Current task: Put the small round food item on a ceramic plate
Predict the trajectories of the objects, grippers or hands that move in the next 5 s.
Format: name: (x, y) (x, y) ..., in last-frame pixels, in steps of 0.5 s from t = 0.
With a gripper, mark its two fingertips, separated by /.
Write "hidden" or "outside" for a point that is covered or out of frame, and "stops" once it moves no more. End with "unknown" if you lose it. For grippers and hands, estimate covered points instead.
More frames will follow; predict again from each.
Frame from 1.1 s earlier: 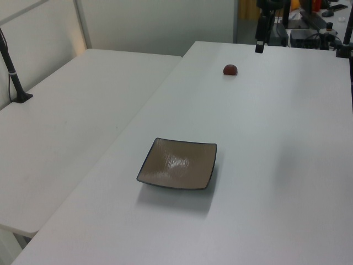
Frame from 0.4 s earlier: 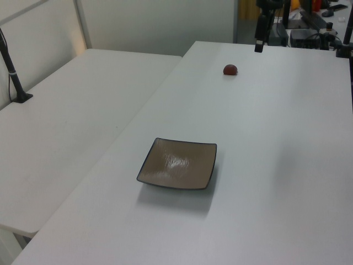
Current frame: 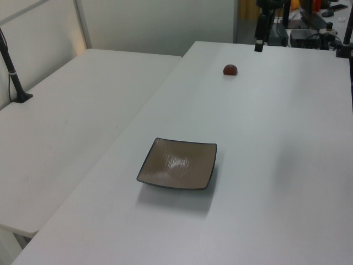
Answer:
small round dark red food item: (231, 70) (231, 70) (231, 70) (231, 70) (231, 70) (231, 70) (231, 70) (230, 70) (230, 71) (226, 59) (220, 37)
gripper: (265, 43)/(259, 52) (264, 39)/(258, 48) (246, 33)/(239, 42) (236, 34)/(228, 43) (236, 42)/(228, 52) (233, 53)/(225, 63) (232, 62)/(225, 73) (232, 66)/(226, 74) (229, 70)/(227, 73) (227, 62)/(225, 64) (219, 39)/(217, 42)

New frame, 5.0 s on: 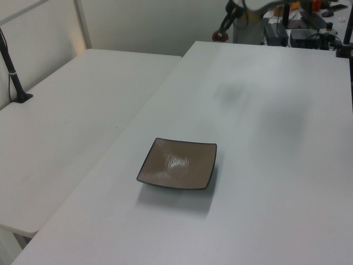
small round dark red food item: (220, 36) (231, 25) (228, 47) (204, 77) (180, 122) (178, 152) (181, 165) stops
gripper: (220, 37)/(218, 40) (229, 25)/(228, 27) (229, 48)/(229, 50) (202, 79)/(202, 82) (179, 123)/(177, 127) (177, 151)/(175, 156) (180, 166)/(178, 172) (183, 157)/(177, 175) (188, 122)/(180, 139) (242, 58)/(230, 70) (274, 39)/(260, 48)

